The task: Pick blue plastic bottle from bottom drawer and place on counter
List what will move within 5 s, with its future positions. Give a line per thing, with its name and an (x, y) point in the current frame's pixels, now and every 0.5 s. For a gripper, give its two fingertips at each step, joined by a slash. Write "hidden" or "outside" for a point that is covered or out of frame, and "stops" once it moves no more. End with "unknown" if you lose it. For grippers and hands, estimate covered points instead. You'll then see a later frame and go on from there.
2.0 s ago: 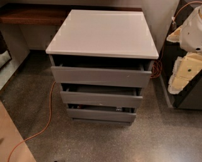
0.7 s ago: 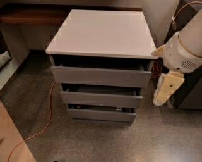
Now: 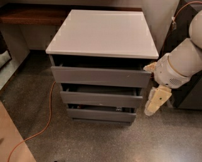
robot gripper: (144, 69)/(147, 114) (143, 69)/(146, 114) (135, 77)/(139, 120) (128, 83)/(131, 123) (122, 90)/(126, 128) (118, 96)/(122, 133) (114, 101)/(117, 136) (114, 101)/(116, 135) (114, 101)/(116, 134) (114, 102)/(116, 133) (114, 103)/(117, 131)

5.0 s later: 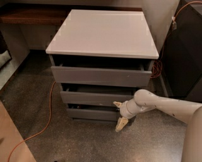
robot gripper: (114, 103)/(117, 131) (114, 103)/(117, 131) (115, 104)/(119, 131) (115, 106)/(119, 131) (115, 107)/(118, 132) (115, 108)/(118, 132) (114, 108)/(116, 131) (113, 107)/(116, 130) (113, 108)/(116, 130) (113, 108)/(115, 128) (113, 110)/(114, 125)

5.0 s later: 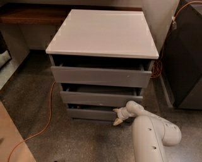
gray drawer: (101, 108) (101, 109) (101, 110) (101, 111) (101, 112) (101, 112) (101, 113) (101, 115) stops
red soda can: (83, 104) (83, 105) (83, 106) (82, 107) (82, 109) (83, 110) (84, 111) (83, 114) (82, 115) stops
white bowl: hidden hidden hidden hidden (101, 101) (101, 102) (101, 103) (101, 105) (101, 106) stops
blue plastic bottle: (119, 104) (119, 104) (119, 105) (119, 107) (119, 108) (119, 109) (119, 110) (119, 112) stops
robot gripper: (113, 110)/(114, 125) (113, 111)/(113, 119) (113, 112)/(113, 119) (113, 113)/(113, 120) (113, 115)/(113, 122) (113, 116)/(113, 123) (113, 117)/(113, 124) (112, 120)/(112, 127) (112, 121)/(111, 128) (111, 122)/(111, 129) (110, 121)/(109, 132)

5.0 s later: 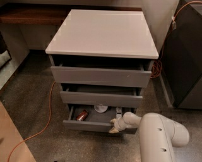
robot gripper: (110, 121)/(109, 132) (111, 117)/(108, 140) (111, 115)/(109, 139) (109, 116)/(108, 131) (107, 117)/(107, 124) (106, 118)/(106, 120) (106, 117)/(106, 120) (106, 116)/(106, 119) (107, 114)/(107, 116) stops

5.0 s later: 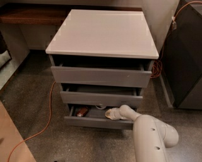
gray drawer: (101, 114) (101, 114) (101, 116) (101, 119) (100, 123) (100, 126) (100, 128) (100, 130) (99, 132) (99, 133) (99, 134)
red soda can: (83, 112) (83, 113) (82, 115) (82, 119) (81, 124) (80, 128) (79, 132) (79, 134) (78, 136) (78, 138) (78, 140)
white bowl: (101, 104) (101, 104) (101, 106) (101, 109) (100, 114) (100, 118) (100, 121) (100, 123) (99, 125) (99, 127) (99, 128)
blue plastic bottle: (119, 110) (119, 111) (119, 113) (119, 117) (119, 122) (119, 126) (119, 129) (119, 132) (120, 134) (120, 136) (120, 137)
robot gripper: (105, 114)/(106, 116) (105, 115)/(105, 117) (105, 116)/(105, 119) (105, 121)/(105, 123) (105, 127)/(105, 129) (105, 132)/(105, 135) (104, 136)/(105, 139) (105, 139)/(105, 142) (104, 142)/(105, 144) (105, 143)/(105, 146) (105, 144)/(105, 146)

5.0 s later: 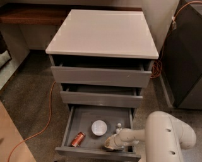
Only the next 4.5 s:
robot gripper: (105, 144)/(105, 146) (106, 140)/(106, 143) (107, 132)/(110, 144) (108, 126)/(115, 148) (107, 125)/(119, 150) (106, 128)/(122, 151) (106, 128)/(125, 150) (107, 129)/(127, 148) (108, 129)/(128, 145) (108, 129)/(129, 144)

